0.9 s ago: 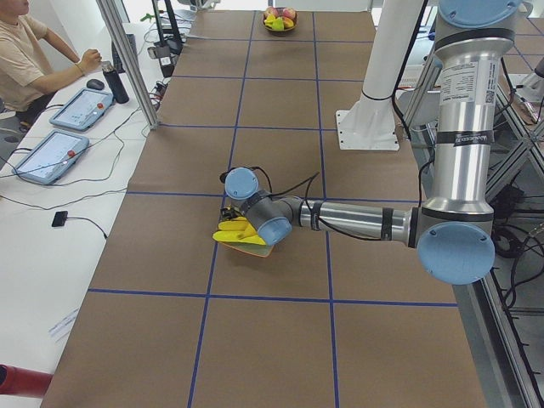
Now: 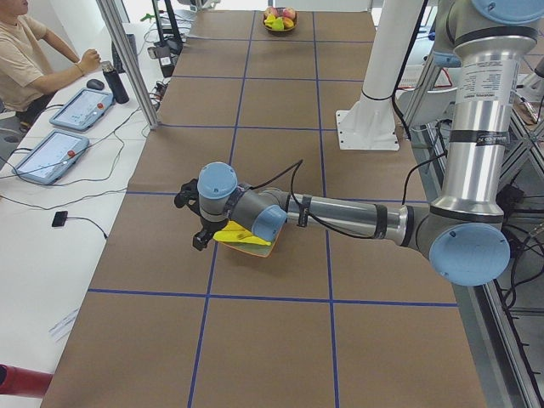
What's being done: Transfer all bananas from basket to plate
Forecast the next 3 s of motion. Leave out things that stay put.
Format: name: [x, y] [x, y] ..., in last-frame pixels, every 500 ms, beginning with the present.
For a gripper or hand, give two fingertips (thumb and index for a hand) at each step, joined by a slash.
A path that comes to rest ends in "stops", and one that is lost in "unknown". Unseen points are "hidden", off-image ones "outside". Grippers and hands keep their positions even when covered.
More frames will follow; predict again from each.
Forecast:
human hand (person's left) on the right: [88, 61]/[93, 61] [87, 61]/[92, 61] [87, 61]/[92, 60] [93, 48]/[98, 46] [102, 29]/[107, 26] [109, 32]/[115, 29] [116, 36]/[122, 33]
robot's left gripper: [204, 248]/[222, 226] [216, 299]/[227, 272] [224, 298]/[230, 268] [226, 291]/[233, 261] [235, 291]/[241, 261] [241, 294]/[247, 264] [251, 302]/[255, 271]
robot's right gripper: outside outside outside [271, 2]/outside stops

